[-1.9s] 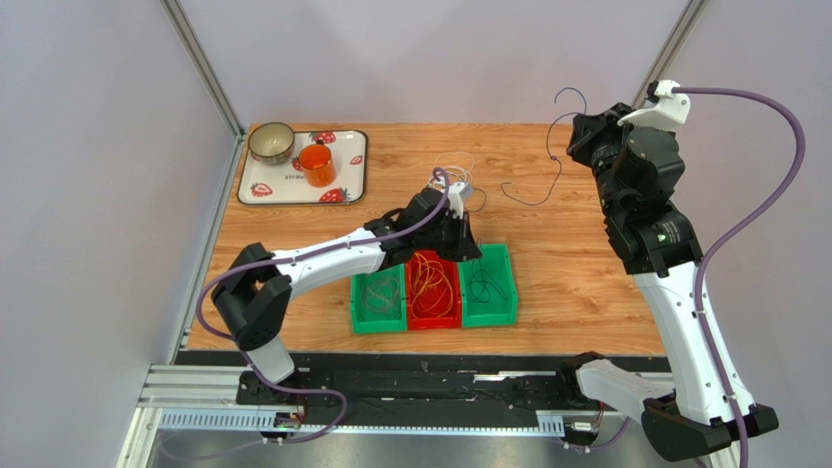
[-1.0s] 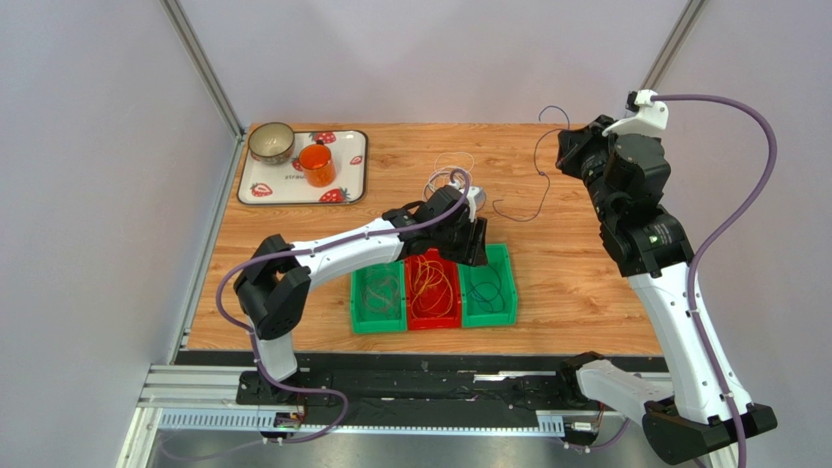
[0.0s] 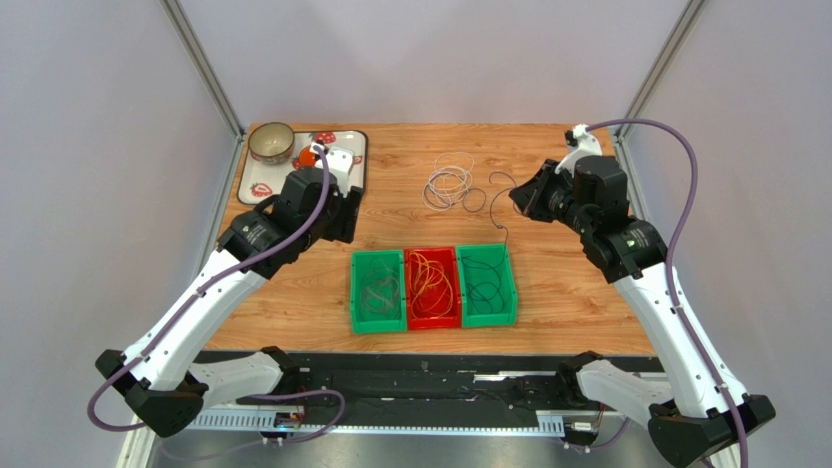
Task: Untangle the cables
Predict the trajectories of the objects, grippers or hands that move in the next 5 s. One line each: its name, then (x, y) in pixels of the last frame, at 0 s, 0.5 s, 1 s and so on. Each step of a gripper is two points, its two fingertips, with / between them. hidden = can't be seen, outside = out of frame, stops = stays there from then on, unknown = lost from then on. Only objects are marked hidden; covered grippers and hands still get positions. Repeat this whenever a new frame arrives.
dark blue cable: (501, 218) (489, 248) (483, 268) (483, 274) stops
robot's right gripper: (513, 193)/(513, 193) (499, 229)/(499, 229) (484, 255)/(485, 255) (480, 269)/(480, 269) (486, 300)/(486, 300) (484, 279)/(497, 279) (492, 251)/(504, 251) (468, 194)/(483, 193) (455, 170)/(469, 171) (482, 173)/(496, 175) (482, 193)/(495, 194)

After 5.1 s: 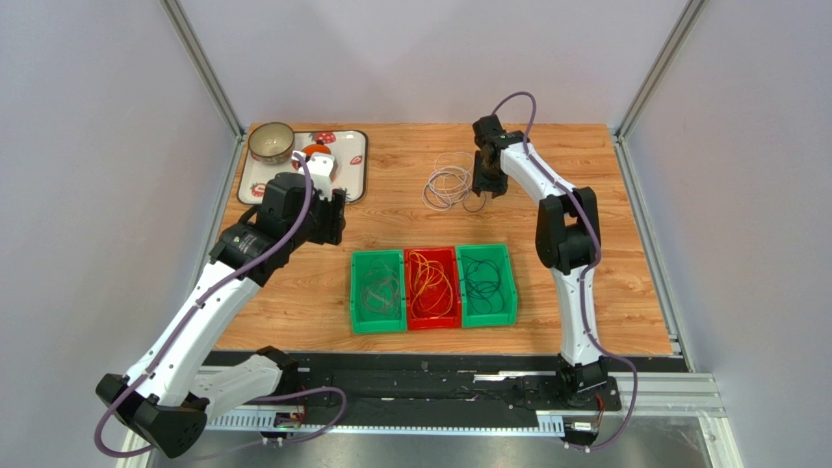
dark blue cable: (458, 192) (457, 192) (455, 189) (464, 147) (456, 102) (479, 127) (489, 149) (496, 193) (504, 234) (488, 259) (486, 269)
robot's right gripper: (482, 195)/(495, 196) (482, 195)/(489, 196) (484, 192)/(484, 192) (489, 109)/(490, 109) (509, 79)/(510, 79) (504, 105)/(505, 105) (532, 115)/(532, 115) (537, 175)/(537, 175) (538, 202)/(538, 202) (514, 235)/(515, 235) (527, 259)/(528, 259)

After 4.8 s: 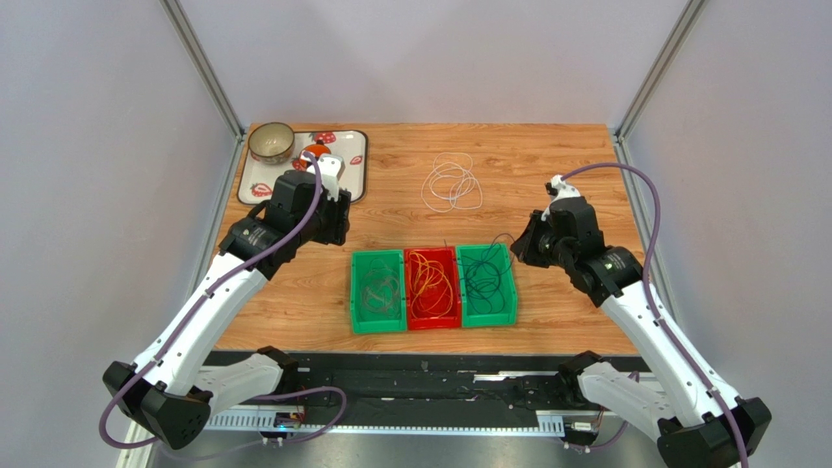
dark blue cable: (484, 265) (489, 274) (485, 279) stops
robot's left gripper: (327, 220)/(348, 225) (327, 220)/(348, 225) (327, 220)/(348, 225) (327, 220)/(348, 225) (326, 220)/(347, 225) (342, 219)/(363, 224) (408, 195)/(427, 198) (443, 177)/(460, 180) (446, 182)/(460, 179) (448, 195)/(459, 189) (459, 193)/(459, 193)
robot's right gripper: (513, 247)/(514, 247) (526, 268)/(527, 268) (503, 277)/(504, 277) (495, 282)/(495, 282) (502, 279)/(520, 278) (491, 252)/(513, 253) (498, 243)/(532, 247) (512, 244)/(550, 251) (506, 246)/(541, 252) stops

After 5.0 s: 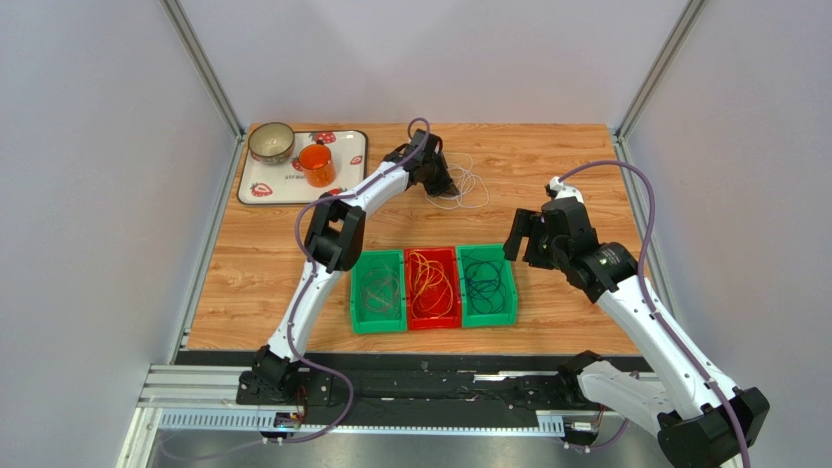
white cable: (455, 187) (463, 151) (449, 180) (441, 195) (428, 190) (426, 189) (424, 176) (424, 152) (413, 146) stops
robot's left gripper: (459, 193)/(459, 193) (465, 120)/(465, 120) (425, 101)/(425, 101) (419, 144)/(419, 144) (407, 120)/(407, 120) (408, 118)/(408, 118) (404, 82)/(404, 82) (402, 34)/(402, 34) (391, 25)/(391, 25) (386, 19)/(386, 19) (398, 24)/(398, 24)
robot's right gripper: (506, 248)/(540, 253) (496, 246)/(527, 251) (479, 231)/(508, 236) (457, 212)/(484, 219) (442, 210)/(466, 217) (432, 214)/(451, 220) (426, 219)/(443, 223) (424, 212)/(444, 214) (423, 206)/(445, 205) (413, 181)/(434, 188) (398, 186)/(413, 205)

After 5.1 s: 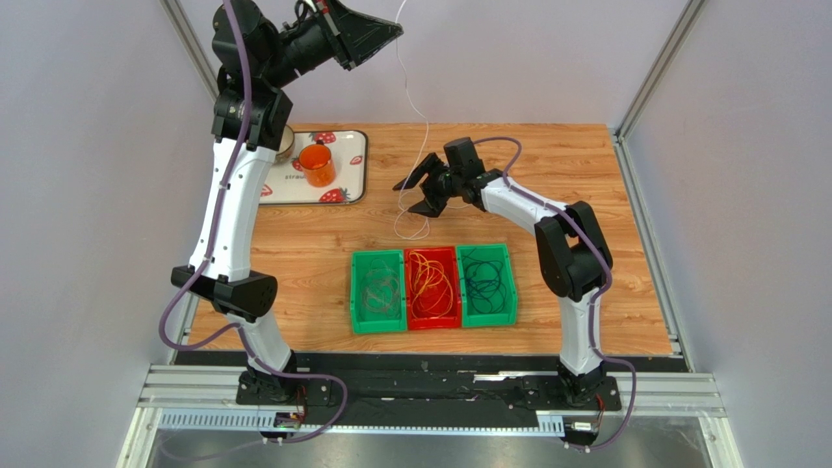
white cable: (412, 151) (414, 148) (422, 144) (469, 112) (479, 133) (494, 155) (492, 190) (498, 227) (473, 238) (409, 242) (388, 254)
robot's left gripper: (400, 26)/(400, 26) (405, 27)/(405, 27) (407, 29)/(407, 29) (417, 42)/(417, 42) (445, 68)/(445, 68) (455, 125)/(455, 125) (462, 175)/(462, 175) (479, 202)/(479, 202) (455, 210)/(455, 210) (371, 207)/(371, 207) (360, 231)/(360, 231)
robot's right gripper: (396, 188)/(410, 208) (396, 196)/(396, 197) (414, 175)/(414, 175) (450, 103)/(450, 103) (469, 89)/(469, 89) (481, 108)/(481, 108) (493, 161)/(493, 161) (497, 211)/(497, 211) (465, 224)/(465, 224) (403, 234)/(404, 234) (391, 240)/(391, 240)

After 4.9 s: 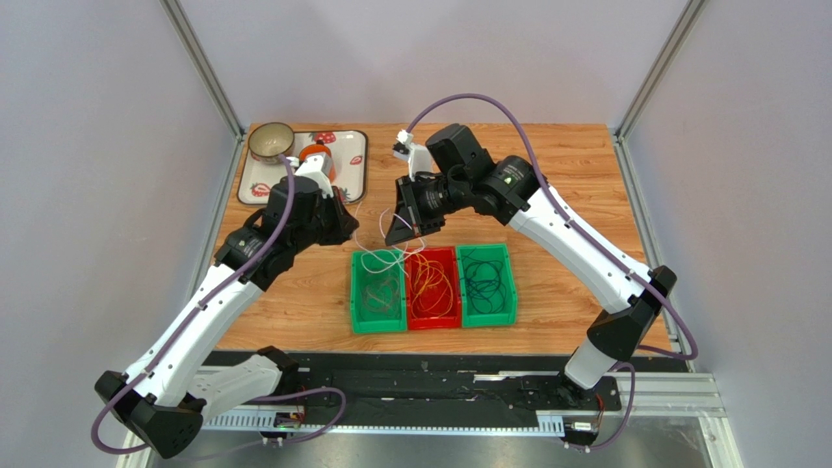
white cable: (389, 247) (387, 273) (384, 284) stops
robot's left gripper: (357, 222)/(357, 222) (365, 256)/(365, 256) (356, 265)/(369, 264) (329, 254)/(347, 250) (322, 254)/(339, 251) (334, 255)/(347, 252) (327, 247)/(349, 246) (314, 247)/(341, 248) (301, 261)/(329, 260) stops
robot's right gripper: (388, 240)/(388, 240) (389, 260)/(390, 260) (375, 286)/(376, 286) (372, 287)/(372, 287) (377, 284)/(396, 273) (385, 273)/(404, 260) (421, 232)/(442, 222) (442, 178)/(472, 175) (455, 164)/(482, 167) (466, 153)/(491, 160) (460, 160)/(484, 167)

